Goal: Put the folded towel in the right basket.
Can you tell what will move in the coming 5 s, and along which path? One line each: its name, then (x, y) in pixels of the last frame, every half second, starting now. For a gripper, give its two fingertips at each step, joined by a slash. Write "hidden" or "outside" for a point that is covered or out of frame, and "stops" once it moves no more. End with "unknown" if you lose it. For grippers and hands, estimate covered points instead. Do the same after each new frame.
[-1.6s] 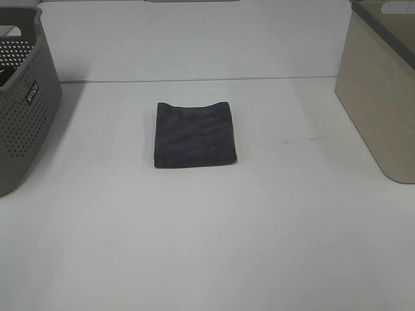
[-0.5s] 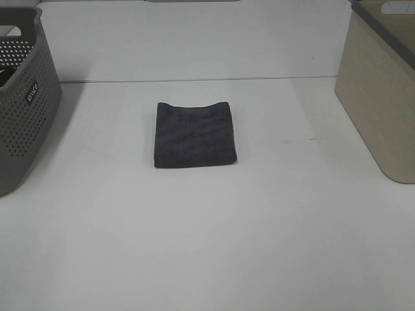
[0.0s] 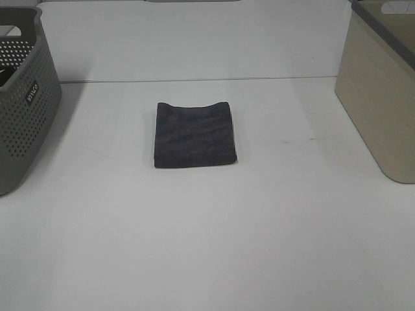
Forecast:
black robot gripper: outside outside outside outside outside outside outside (377, 14)/(414, 18) (285, 36)/(327, 41) (232, 87)/(267, 95) (215, 114)/(246, 126)

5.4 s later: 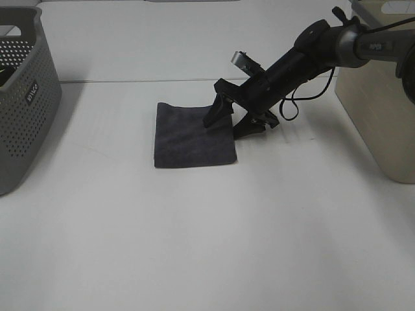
dark grey folded towel: (195, 135) (185, 136) (227, 105) (305, 49) (388, 3) (407, 21) hidden hidden hidden hidden hidden
black robot gripper: (206, 126)/(235, 136) (207, 136)/(213, 134) (212, 111)/(217, 110) outside outside outside outside outside outside outside outside

